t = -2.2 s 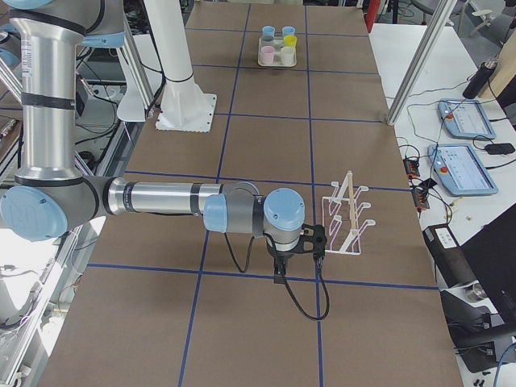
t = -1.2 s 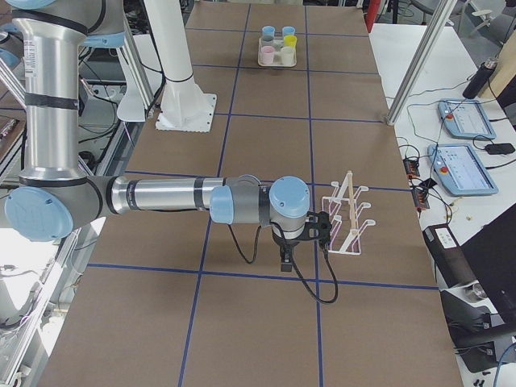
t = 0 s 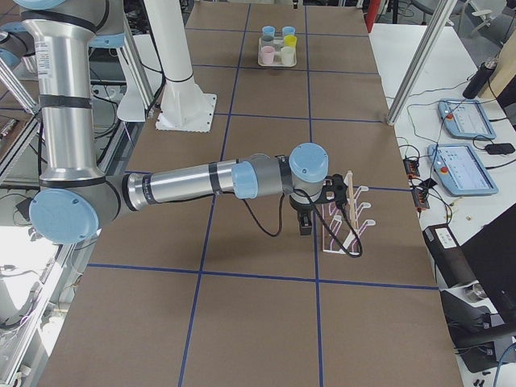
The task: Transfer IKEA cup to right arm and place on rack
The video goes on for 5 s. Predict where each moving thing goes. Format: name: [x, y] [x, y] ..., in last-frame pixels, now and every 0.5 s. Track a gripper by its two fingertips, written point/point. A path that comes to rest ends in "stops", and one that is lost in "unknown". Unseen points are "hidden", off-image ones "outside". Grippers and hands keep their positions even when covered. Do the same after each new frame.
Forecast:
light blue cup: [288, 34] [288, 34] [288, 34] [288, 34] [290, 29] [292, 25] [293, 22] hidden [323, 1] [320, 14] [317, 26]
robot's left gripper: [296, 2]/[295, 8] [293, 12]/[292, 18] [290, 18]/[289, 23] [288, 24]/[286, 29] [287, 28]/[286, 31] [287, 28]/[287, 28] [298, 4]/[298, 5] outside outside [312, 17]/[312, 17] [310, 27]/[310, 26]
robot's right gripper: [299, 201]/[303, 228] [301, 188]/[303, 215] [301, 181]/[304, 207] [301, 180]/[304, 207] [301, 181]/[304, 207] [301, 176]/[304, 203] [307, 161]/[311, 187] [318, 129]/[323, 152] [325, 98]/[329, 119] [328, 79]/[331, 99] [323, 59]/[323, 81]

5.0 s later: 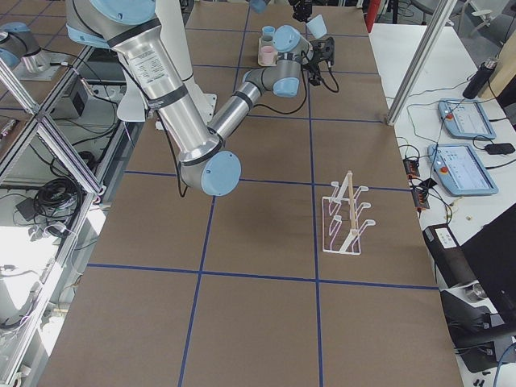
light blue cup: [317, 27] [318, 16] [319, 6] [318, 9] [317, 12] [316, 14] [314, 17] [313, 19] [312, 19] [319, 21] [329, 23]
robot's left gripper: [310, 27]/[310, 26] [311, 23]/[311, 23] [312, 10]/[312, 9] [311, 14]/[312, 13] [309, 17]/[309, 16] [305, 20]/[306, 20] [304, 21]/[304, 20] [302, 23]/[302, 23] [301, 24]/[301, 24] [299, 25]/[302, 21] [293, 30]/[304, 10]
robot's right gripper: [322, 58]/[322, 80] [314, 36]/[312, 59] [314, 17]/[312, 41] [314, 6]/[311, 30] [313, 4]/[309, 28] [311, 5]/[307, 29] [313, 7]/[309, 31] [314, 9]/[311, 32] [315, 9]/[311, 31] [315, 12]/[312, 29] [322, 10]/[319, 28]

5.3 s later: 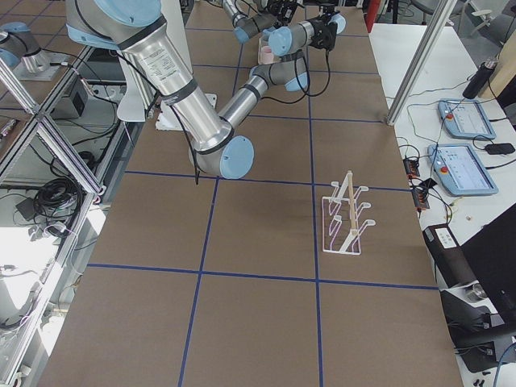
light blue cup: [335, 24] [361, 54] [368, 92] [358, 138] [349, 183] [344, 205] [343, 211] [342, 212] [340, 215] [339, 217] [337, 220]
robot's left gripper: [292, 29]/[302, 7] [292, 31]/[298, 11] [304, 22]/[307, 8] [307, 4]/outside outside stops
robot's right gripper: [338, 12]/[334, 31] [364, 45]/[362, 65] [378, 84]/[378, 103] [370, 135]/[372, 152] [352, 178]/[356, 194] [347, 203]/[351, 219] [346, 201]/[351, 216] [345, 202]/[350, 217] [343, 205]/[348, 219] [342, 209]/[347, 224] [342, 209]/[347, 225]

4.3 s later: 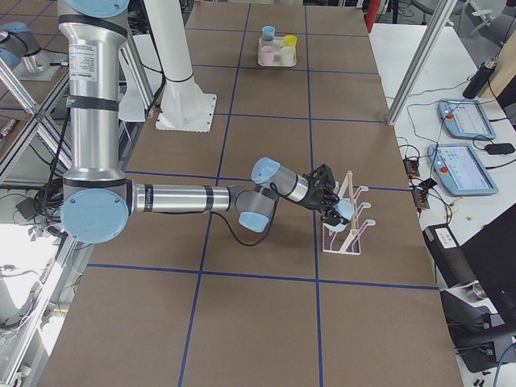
light blue cup: [339, 216] [339, 218] [335, 222] [330, 226] stops
robot's left gripper: outside outside outside outside outside/[301, 3] [299, 6]/[297, 12] [296, 23]/[292, 30] [296, 32]/[293, 38] [295, 34]/[292, 40] [293, 36]/[291, 40] [290, 36]/[290, 37]
robot's right gripper: [342, 207]/[347, 222] [342, 210]/[346, 225] [340, 206]/[346, 226] [338, 197]/[345, 218] [334, 173]/[343, 194] [331, 139]/[336, 163] [333, 112]/[334, 137] [332, 107]/[333, 132] stops

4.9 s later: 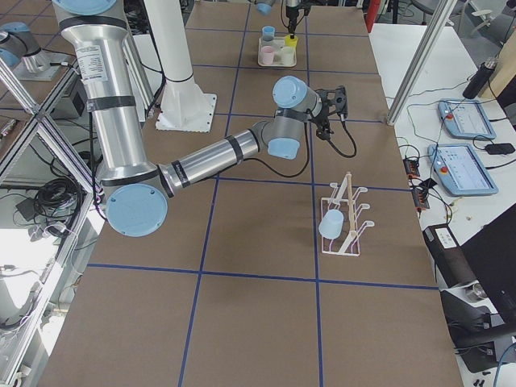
yellow cup: [291, 43] [300, 31] [309, 20] [316, 13] [320, 13] [323, 14] [323, 15] [320, 19] [316, 24] [310, 32] [309, 34]
robot's left gripper: [292, 36]/[291, 39] [286, 26]/[286, 26] [300, 9]/[300, 9] [316, 9]/[316, 9] [319, 20]/[320, 20] [318, 20]/[318, 20] [316, 17]/[316, 17] [315, 19]/[316, 18] [307, 29]/[307, 29] [300, 36]/[300, 36] [298, 39]/[298, 39]
robot's right gripper: [330, 107]/[331, 132] [330, 108]/[331, 133] [330, 106]/[330, 131] [330, 94]/[330, 119] [333, 68]/[329, 93] [328, 39]/[323, 65] [317, 24]/[312, 49] [313, 24]/[308, 48] stops

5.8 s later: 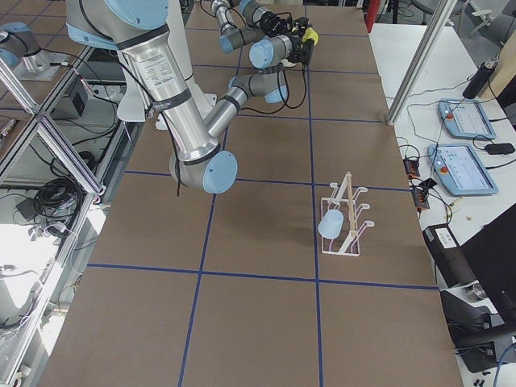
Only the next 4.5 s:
yellow cup: [307, 36] [309, 38] [311, 40] hidden hidden [370, 108] [376, 129] [385, 160] [394, 190] [394, 201]
robot's left gripper: [296, 41]/[296, 40] [293, 43]/[293, 42] [288, 46]/[296, 35] [282, 41]/[295, 20] [279, 39]/[290, 19] [282, 37]/[291, 23] [285, 32]/[290, 29] [287, 19]/[289, 21] [291, 14]/[291, 19] [291, 14]/[291, 19]
robot's right gripper: [310, 25]/[306, 49] [311, 27]/[307, 48] [315, 29]/[311, 47] [329, 29]/[325, 48] [354, 49]/[351, 68] [371, 87]/[372, 105] [391, 127]/[395, 143] [403, 161]/[410, 175] [402, 182]/[409, 196] [401, 196]/[408, 211]

